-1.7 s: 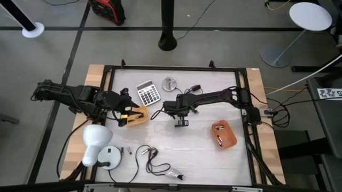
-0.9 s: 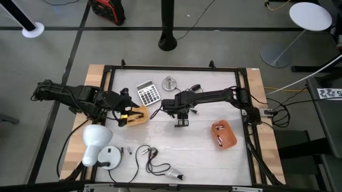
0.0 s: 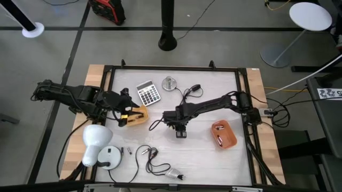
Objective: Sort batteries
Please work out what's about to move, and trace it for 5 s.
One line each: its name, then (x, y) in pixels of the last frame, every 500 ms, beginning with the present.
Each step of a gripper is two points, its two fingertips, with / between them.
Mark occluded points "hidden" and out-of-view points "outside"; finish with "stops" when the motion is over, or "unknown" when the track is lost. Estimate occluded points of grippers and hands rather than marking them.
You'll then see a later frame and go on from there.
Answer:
robot's left gripper: (140, 107)/(140, 112) (140, 108)/(140, 113) (140, 108)/(140, 113) (140, 108)/(140, 113) (140, 108)/(140, 113) (140, 108)/(140, 113) (140, 109)/(140, 113) (151, 121)/(150, 126) (154, 135)/(153, 139) (157, 146)/(156, 150) (158, 149)/(158, 154)
robot's right gripper: (178, 128)/(178, 123) (179, 128)/(179, 126) (178, 127)/(178, 126) (164, 125)/(163, 124) (140, 116)/(140, 115) (140, 112)/(140, 109) (143, 113)/(143, 108) (165, 103)/(165, 96) (179, 86)/(182, 79) (181, 89)/(183, 82) (183, 91)/(185, 84)

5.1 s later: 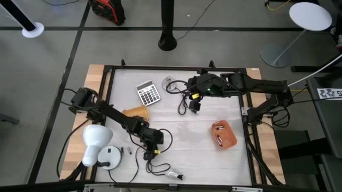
robot's left gripper: (157, 150)/(157, 154) (158, 151)/(157, 155) (156, 151)/(156, 153) (157, 151)/(157, 153) (161, 144)/(161, 146) (154, 117)/(154, 118) (147, 108)/(147, 109) (145, 109)/(146, 110) (145, 110)/(146, 112) (145, 108)/(147, 113) (160, 115)/(160, 120)
robot's right gripper: (183, 91)/(185, 84) (184, 92)/(186, 85) (199, 90)/(201, 83) (205, 104)/(208, 98) (206, 117)/(207, 111) (210, 124)/(211, 119) (210, 127)/(210, 121) (204, 124)/(203, 118) (216, 120)/(214, 114) (220, 121)/(218, 115) (218, 120)/(217, 114)

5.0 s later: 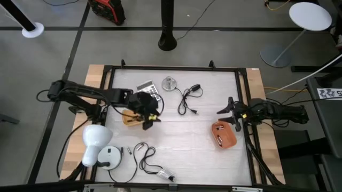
robot's left gripper: (160, 115)/(160, 120) (162, 127)/(161, 132) (156, 138)/(155, 143) (144, 143)/(143, 148) (141, 147)/(140, 152) (139, 145)/(139, 150) (140, 144)/(140, 149) (141, 142)/(142, 147) (141, 143)/(142, 144) (146, 143)/(146, 144) (172, 135)/(172, 136)

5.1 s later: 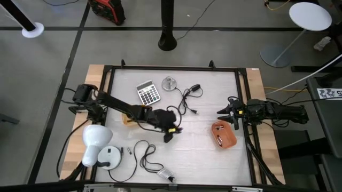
silver battery: hidden (206, 120) (214, 128) (223, 136) (226, 140) stops
robot's left gripper: (179, 131)/(179, 132) (205, 121)/(205, 122) (220, 131)/(220, 133) (220, 129)/(220, 134) (210, 129)/(209, 134) (171, 134)/(169, 139) (142, 148)/(140, 152) (132, 151)/(129, 155) (132, 148)/(129, 152) (133, 150)/(132, 150) (132, 151)/(132, 151)

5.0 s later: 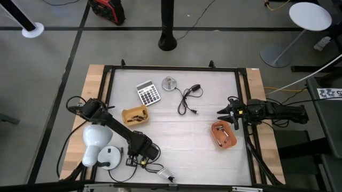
robot's left gripper: (132, 151)/(132, 151) (148, 148)/(148, 148) (197, 137)/(197, 137) (216, 133)/(216, 134) (219, 129)/(219, 132) (216, 125)/(216, 130) (171, 122)/(172, 126) (140, 133)/(143, 137) (127, 139)/(130, 143) (125, 148)/(128, 151) (122, 150)/(126, 153)

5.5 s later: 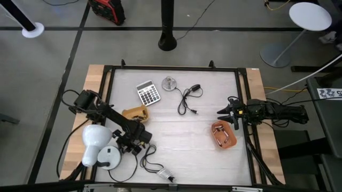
black battery: (122, 150) (123, 151) (126, 152) (133, 151) (140, 146) (143, 138) (136, 124) (137, 118) (138, 113) (138, 113) hidden
robot's left gripper: (121, 150)/(124, 153) (123, 152)/(124, 153) (126, 152)/(127, 153) (134, 151)/(134, 152) (141, 147)/(141, 147) (144, 140)/(144, 141) (134, 122)/(134, 123) (138, 112)/(140, 114) (145, 107)/(146, 110) (145, 98)/(145, 102) (148, 107)/(148, 110)

